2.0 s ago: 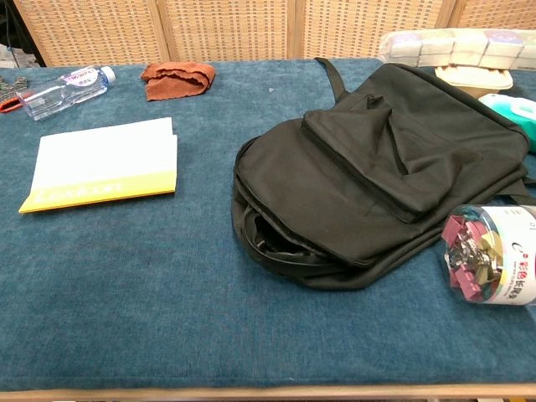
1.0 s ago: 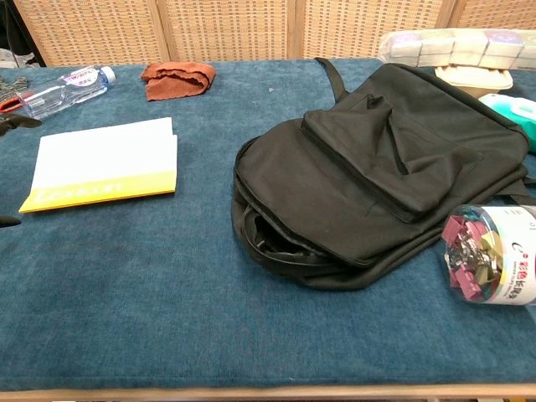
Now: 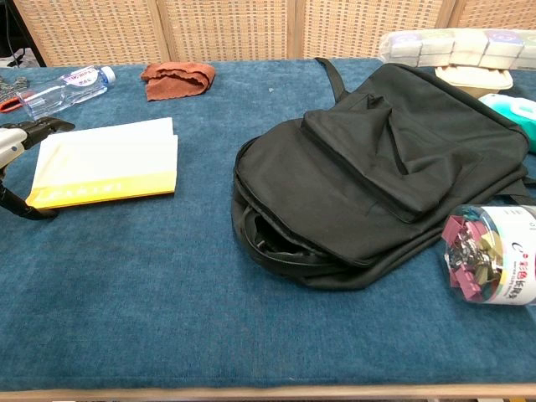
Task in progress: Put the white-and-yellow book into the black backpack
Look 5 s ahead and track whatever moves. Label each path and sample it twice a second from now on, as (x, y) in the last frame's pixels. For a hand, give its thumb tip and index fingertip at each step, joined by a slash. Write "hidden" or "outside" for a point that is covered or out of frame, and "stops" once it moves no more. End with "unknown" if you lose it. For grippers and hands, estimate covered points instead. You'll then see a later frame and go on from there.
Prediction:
white-and-yellow book: (106, 163) (109, 161) (114, 158) (117, 154) (114, 152) (109, 129) (104, 97) (96, 60) (85, 53) (77, 51) (72, 49)
left robot hand: (57, 214)/(75, 126) (60, 203)/(85, 130) (69, 190)/(92, 148) (71, 171)/(78, 162) (69, 166)/(77, 155) (63, 129)/(71, 114) (58, 86)/(65, 65) (49, 42)/(55, 19) (33, 36)/(40, 13) (24, 34)/(31, 11) (18, 32)/(25, 9)
right robot hand: outside outside outside outside outside (501, 197)/(422, 85) (408, 237)/(348, 157) (320, 246)/(284, 180) (292, 240)/(266, 179) (283, 248)/(260, 188) (290, 251)/(265, 178)

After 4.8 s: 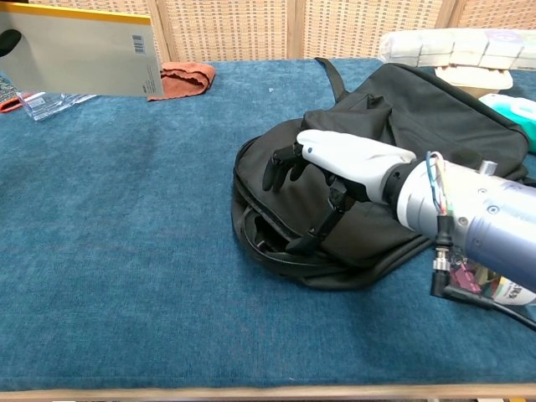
white-and-yellow book: (73, 49) (70, 49) (65, 47) (70, 43) (112, 42) (206, 74) (306, 128) (336, 149) (347, 155) stops
black backpack: (377, 176) (377, 176) (377, 176) (377, 174) (377, 162) (376, 155) (375, 152) (376, 148) (379, 146) (381, 143) (381, 141)
left robot hand: (19, 33)/(26, 9) (15, 32)/(23, 8) (9, 29)/(17, 6) (11, 24)/(19, 3) (55, 20)/(65, 1) (159, 52)/(171, 30) (268, 113)/(281, 85) (308, 136)/(324, 105) (320, 141)/(335, 112) (320, 140)/(346, 84) (300, 135)/(340, 43)
right robot hand: (286, 249)/(265, 188) (296, 254)/(265, 163) (315, 221)/(291, 166) (343, 166)/(327, 126) (378, 94)/(367, 57) (390, 61)/(381, 24) (392, 51)/(384, 15) (405, 34)/(397, 4) (414, 22)/(407, 1) (421, 11)/(413, 0) (426, 3)/(419, 0)

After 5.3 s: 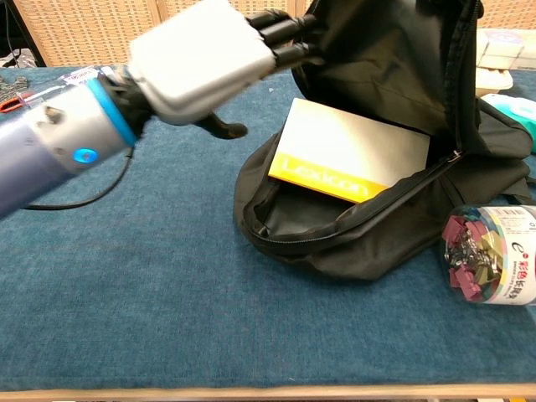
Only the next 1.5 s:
black backpack: (382, 141) (378, 151) (378, 172) (377, 176)
left robot hand: (246, 131)/(289, 15) (154, 90)/(204, 11) outside outside
right robot hand: outside (404, 44)/(386, 19) (356, 149)/(300, 89) (330, 197)/(284, 86)

